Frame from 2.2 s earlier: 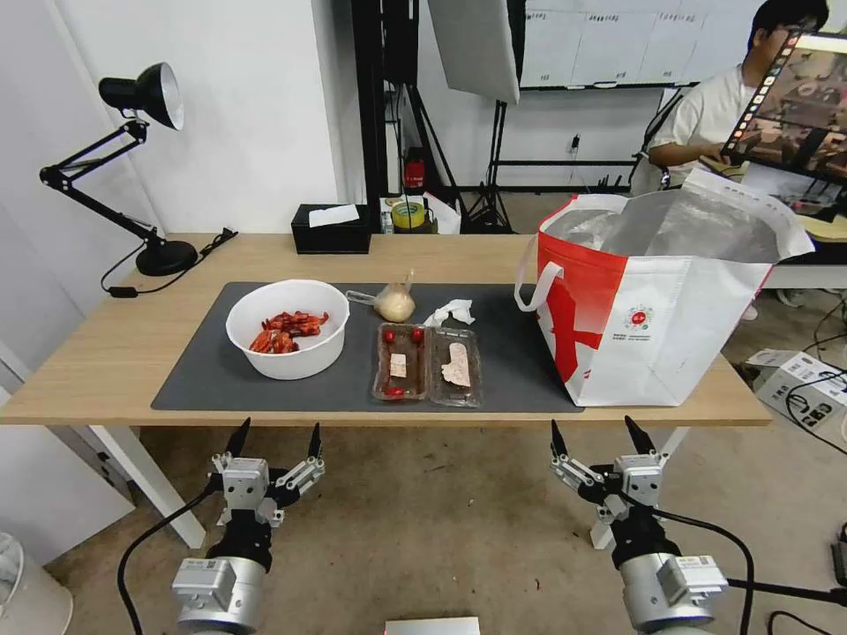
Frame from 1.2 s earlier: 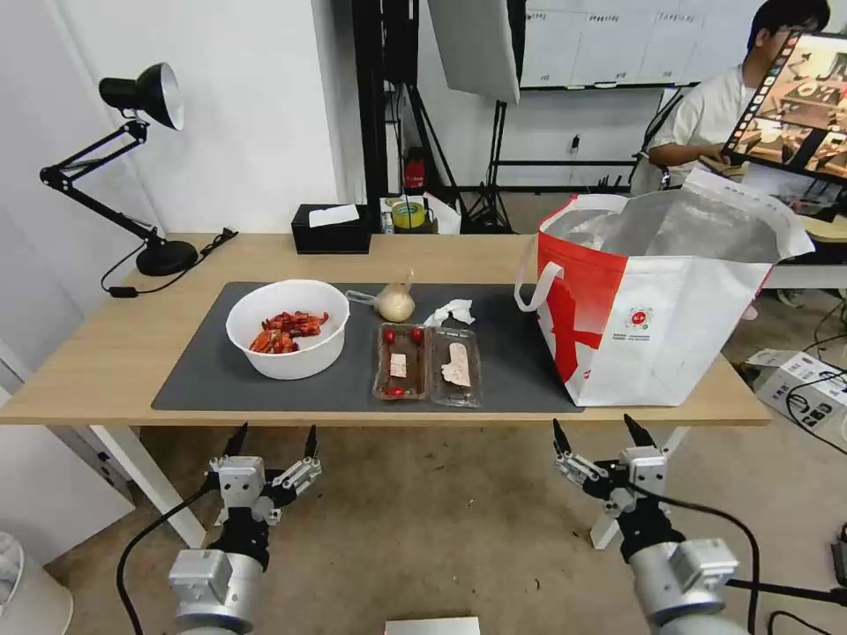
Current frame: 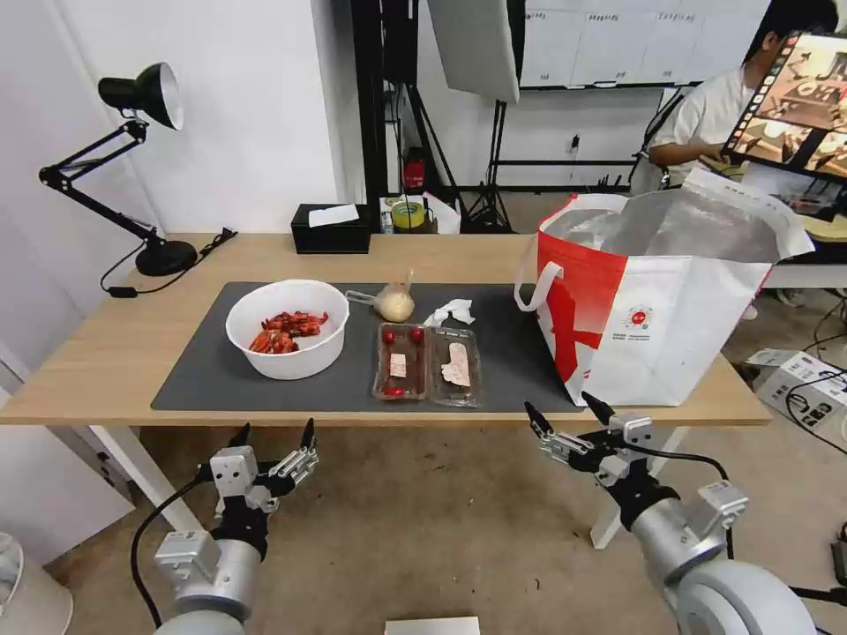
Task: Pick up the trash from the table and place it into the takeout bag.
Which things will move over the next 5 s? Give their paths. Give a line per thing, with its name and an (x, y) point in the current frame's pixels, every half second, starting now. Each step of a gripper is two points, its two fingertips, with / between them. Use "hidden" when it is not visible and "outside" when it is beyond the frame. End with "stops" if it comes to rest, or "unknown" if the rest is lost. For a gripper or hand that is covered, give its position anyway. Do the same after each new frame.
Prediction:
robot's left gripper: (246, 428)/(312, 421) (247, 428)/(312, 420) (248, 430)/(313, 425) (242, 437)/(307, 433) (236, 436)/(300, 430) (230, 439)/(294, 433) (228, 448)/(292, 442) stops
robot's right gripper: (584, 396)/(527, 405) (574, 399)/(522, 401) (536, 390)/(513, 361) (499, 390)/(494, 343) (470, 404)/(467, 355) (452, 405)/(449, 357) (457, 402)/(459, 354) (460, 407)/(463, 360) (453, 411)/(456, 363) (450, 406)/(453, 358) (448, 403)/(451, 355)

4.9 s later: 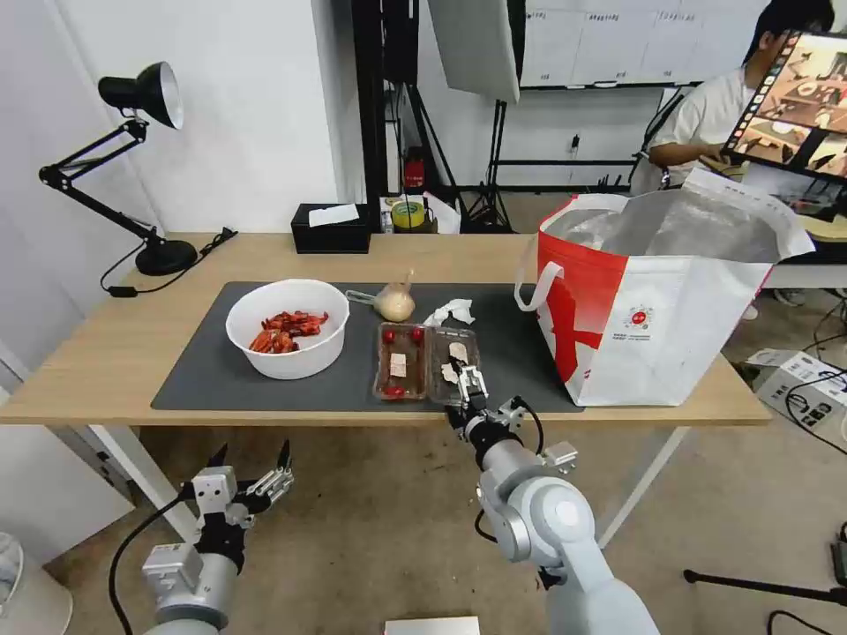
clear plastic clamshell box: (427, 365) (430, 362) (429, 356) (423, 355) (416, 356) (409, 357) stops
robot's left gripper: (224, 449)/(288, 442) (221, 447)/(285, 439) (223, 447)/(286, 439) (222, 446)/(286, 438) (222, 445)/(286, 438) (221, 445)/(285, 437) (221, 444)/(285, 436) (217, 444)/(282, 437) (215, 436)/(281, 429) (221, 430)/(286, 426) (226, 426)/(291, 424)
robot's right gripper: (447, 405)/(450, 357) (456, 395)/(456, 348) (466, 381)/(459, 337) (470, 352)/(460, 308) (455, 350)/(445, 306) (423, 363)/(404, 320) (421, 365)/(400, 323) (440, 330)/(411, 299) (425, 283)/(406, 289) (403, 306)/(402, 306) (400, 314)/(400, 314)

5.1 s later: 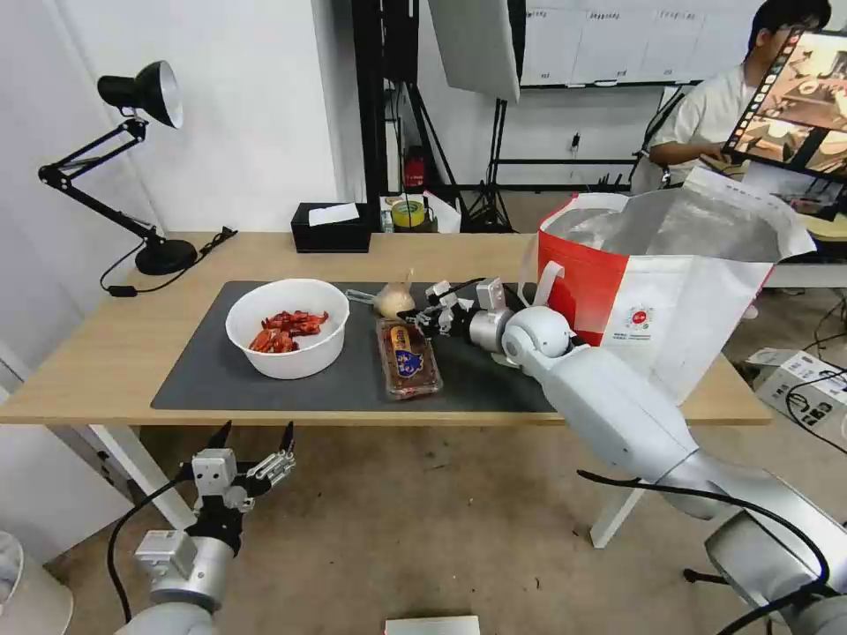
robot's left gripper: (228, 424)/(293, 423) (233, 421)/(296, 420) (233, 421)/(297, 421) (236, 421)/(300, 421) (237, 408)/(300, 408) (308, 388)/(353, 378) (341, 374)/(368, 351) (352, 371)/(383, 351) (365, 368)/(398, 350) (367, 371)/(403, 354) (372, 369)/(408, 352)
robot's right gripper: (400, 316)/(400, 316) (395, 315)/(395, 315) (391, 324)/(390, 324) (394, 330)/(394, 330) (391, 314)/(391, 314) (389, 318)/(389, 318) (381, 317)/(381, 317) (385, 316)/(385, 316) (390, 319)/(390, 319) (394, 319)/(394, 319) (396, 315)/(396, 315)

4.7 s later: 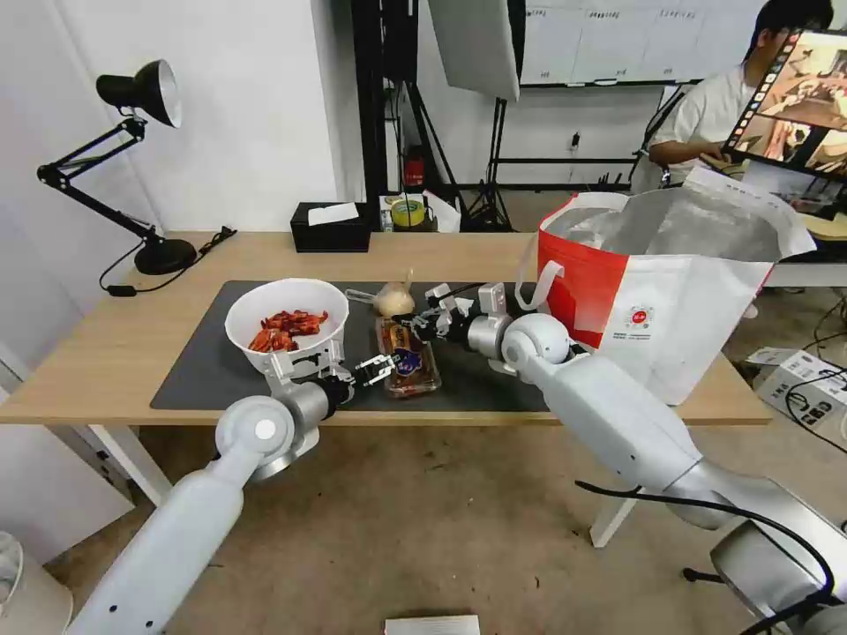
clear plastic clamshell box: (408, 357) (408, 357) (408, 357) (408, 355) (408, 353) (408, 351) (408, 345) (410, 335) (411, 309) (430, 263) (500, 220)
robot's left gripper: (369, 369)/(404, 352) (373, 370)/(410, 353) (387, 366)/(406, 358) (395, 361)/(396, 360) (395, 360)/(395, 360) (396, 356)/(396, 356) (396, 348)/(396, 348) (398, 334)/(398, 334) (397, 307)/(397, 307) (420, 241)/(420, 241) (516, 182)/(517, 182)
robot's right gripper: (395, 318)/(395, 318) (397, 315)/(397, 315) (398, 316)/(398, 316) (397, 318)/(397, 318) (398, 323)/(398, 323) (398, 299)/(398, 299) (458, 309)/(458, 309) (524, 347)/(511, 351) (584, 376)/(544, 388) (610, 409)/(562, 422) (614, 418)/(566, 429)

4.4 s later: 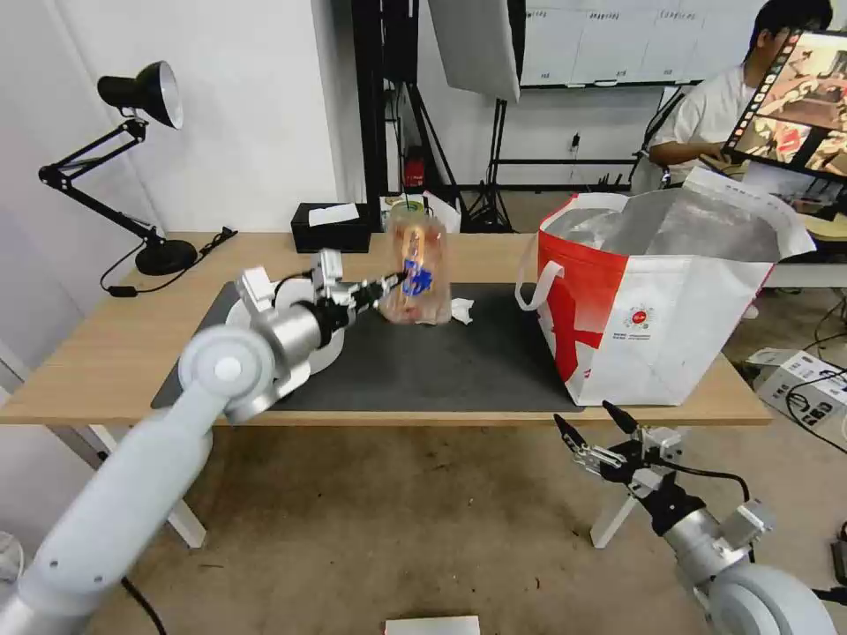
clear plastic clamshell box: (416, 271) (486, 228) (555, 185) (611, 151) hidden hidden hidden hidden hidden hidden hidden
robot's left gripper: (410, 257)/(410, 257) (497, 187)/(497, 186) (580, 154)/(580, 154) (608, 175)/(608, 175) (622, 205)/(622, 205) (611, 213)/(645, 217) (551, 179)/(616, 181) (433, 206)/(489, 234) (327, 278)/(382, 307) (247, 337)/(306, 359) (217, 431)/(278, 445)
robot's right gripper: (607, 407)/(560, 420) (614, 417)/(566, 427) (609, 429)/(561, 439) (611, 428)/(562, 439) (611, 430)/(563, 441) (611, 428)/(562, 440) (611, 422)/(562, 434) (608, 404)/(558, 416) (612, 392)/(560, 405) (622, 397)/(568, 411) (623, 412)/(566, 431)

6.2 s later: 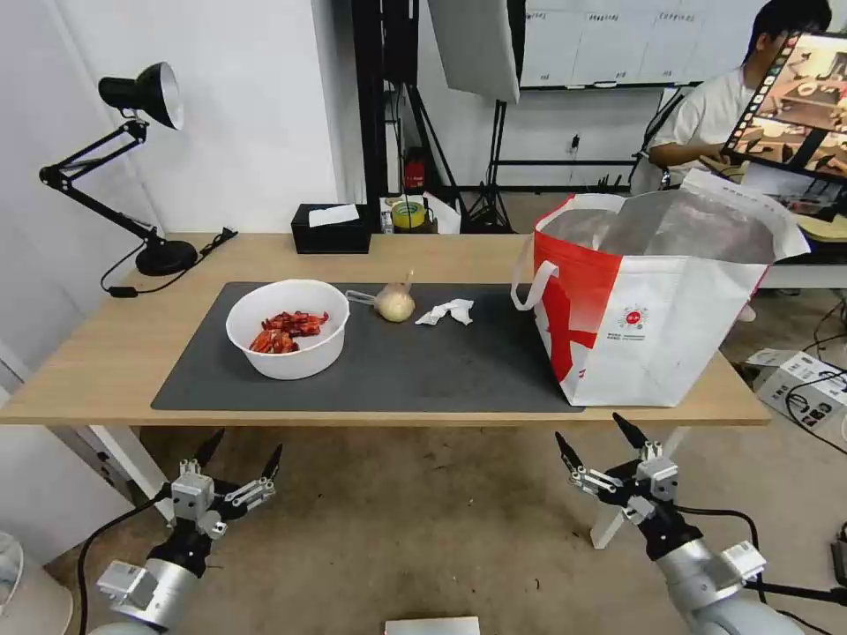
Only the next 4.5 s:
robot's right gripper: (611, 413)/(556, 432) (553, 368)/(503, 397) (494, 334)/(449, 364) (468, 295)/(421, 312) (462, 293)/(417, 300) (463, 293)/(419, 299) (466, 295)/(423, 301) (464, 297)/(421, 304) (467, 301)/(424, 308) (471, 304)/(427, 311)

